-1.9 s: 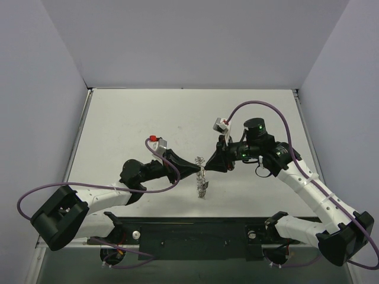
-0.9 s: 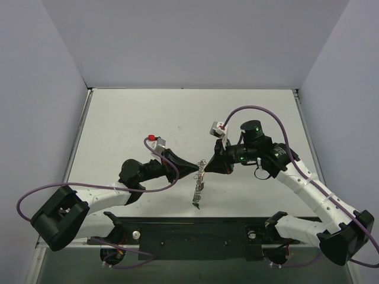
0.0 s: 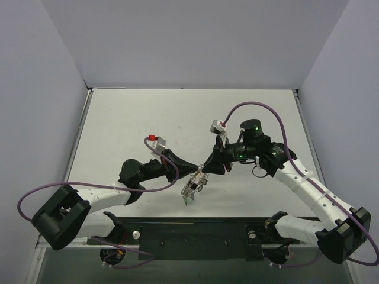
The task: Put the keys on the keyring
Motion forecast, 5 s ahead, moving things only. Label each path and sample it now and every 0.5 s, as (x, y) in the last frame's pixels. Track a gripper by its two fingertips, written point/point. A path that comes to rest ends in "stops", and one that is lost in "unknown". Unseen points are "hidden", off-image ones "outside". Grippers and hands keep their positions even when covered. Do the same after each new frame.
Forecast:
metal keyring disc with tagged keys: (194, 182) (197, 181) (197, 182) (197, 182) (208, 186) (212, 189) (209, 189) stops
robot's left gripper: (197, 167)/(197, 167) (198, 168)/(198, 168) (198, 168)/(198, 168) (198, 169)/(198, 169) (200, 164)/(200, 169) (205, 174)/(205, 180) (207, 177)/(207, 182) (207, 178)/(208, 181) stops
robot's right gripper: (202, 170)/(204, 165) (201, 172)/(202, 165) (199, 172)/(200, 168) (200, 170)/(200, 169) (212, 175)/(213, 173) (214, 181)/(214, 179) (211, 181)/(211, 179) stops

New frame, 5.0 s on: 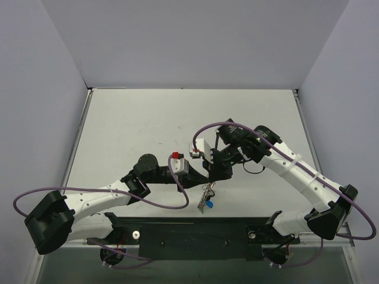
metal keyring disc with tagged keys: (207, 191) (207, 191) (204, 184) (201, 177) (198, 170) (198, 170) (198, 173) (198, 171) (197, 173) stops
robot's left gripper: (208, 180)/(208, 181) (206, 180)/(206, 180) (201, 166)/(201, 166) (199, 164)/(199, 164) (197, 162)/(197, 162) stops
robot's right gripper: (209, 181)/(209, 179) (206, 181)/(206, 174) (203, 167)/(206, 160) (203, 161)/(205, 156) (203, 163)/(206, 159) (202, 163)/(204, 159) (201, 162)/(203, 159) (201, 162)/(202, 161) (201, 162)/(202, 161) (200, 166)/(201, 165) (199, 167)/(199, 167)

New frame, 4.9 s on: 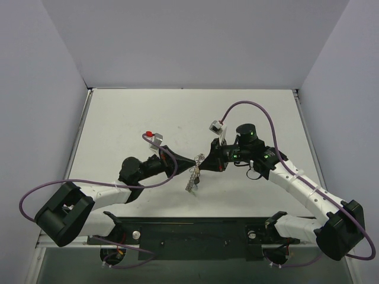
metal keyring disc with tagged keys: (195, 173) (194, 173) (195, 174) (195, 174) (196, 175) (195, 176) (194, 176) (194, 174) (191, 184) (194, 188) (196, 185)
key with yellow tag: (198, 170) (198, 170) (198, 169) (198, 170) (199, 170) (200, 170) (199, 172) (198, 174) (195, 181) stops
robot's left gripper: (195, 162)/(195, 162) (195, 162)/(195, 162) (194, 162)/(194, 162) (195, 163)/(195, 163) (195, 165)/(195, 165) (196, 165)/(196, 165) (194, 163)/(194, 163) (193, 162)/(193, 162) (190, 175)/(190, 175) (194, 177)/(194, 177) (194, 176)/(194, 176)
robot's right gripper: (199, 168)/(199, 167) (198, 167)/(199, 166) (199, 165)/(200, 165) (199, 164)/(200, 164) (200, 165)/(200, 164) (200, 162)/(201, 161) (206, 159)/(209, 155) (212, 166)/(215, 157) (216, 189)/(214, 173) (207, 189)/(206, 174) (199, 178)/(199, 170)

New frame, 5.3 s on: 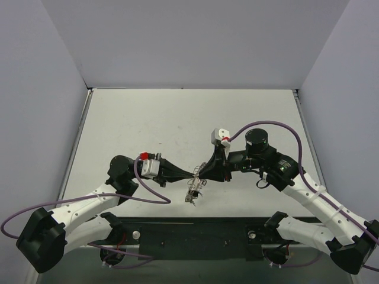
metal keyring disc with tagged keys: (195, 183) (194, 187) (194, 185) (194, 185) (193, 185) (193, 183) (194, 184) (186, 170) (165, 141) (147, 148) (132, 154)
key with yellow tag: (198, 180) (199, 183) (199, 182) (198, 181) (197, 180) (197, 178) (196, 179) (187, 167) (164, 139) (142, 144) (121, 148)
robot's left gripper: (194, 176)/(194, 176) (193, 176)/(193, 176) (193, 176)/(193, 176) (193, 176)/(193, 176) (193, 174)/(193, 174) (193, 173)/(193, 173) (193, 174)/(193, 174) (191, 158)/(191, 158) (147, 129)/(147, 129) (127, 135)/(127, 135) (116, 141)/(116, 141)
robot's right gripper: (198, 176)/(198, 173) (200, 178)/(200, 176) (198, 178)/(198, 176) (195, 176)/(195, 174) (196, 172)/(196, 171) (198, 169)/(198, 168) (200, 170)/(200, 169) (220, 156)/(228, 148) (246, 162)/(259, 154) (242, 176)/(254, 169) (242, 176)/(254, 169)

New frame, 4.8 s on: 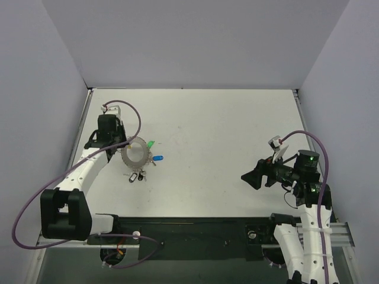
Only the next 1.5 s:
metal keyring disc with tagged keys: (136, 153) (127, 156) stops
key with yellow tag: (129, 146) (109, 151) hidden hidden
robot's left gripper: (123, 140)/(123, 140) (95, 140)/(110, 134) (115, 129)/(131, 130) (122, 139)/(138, 142)
robot's right gripper: (242, 176)/(254, 169) (244, 173)/(256, 167) (256, 152)/(274, 151) (263, 147)/(283, 151)

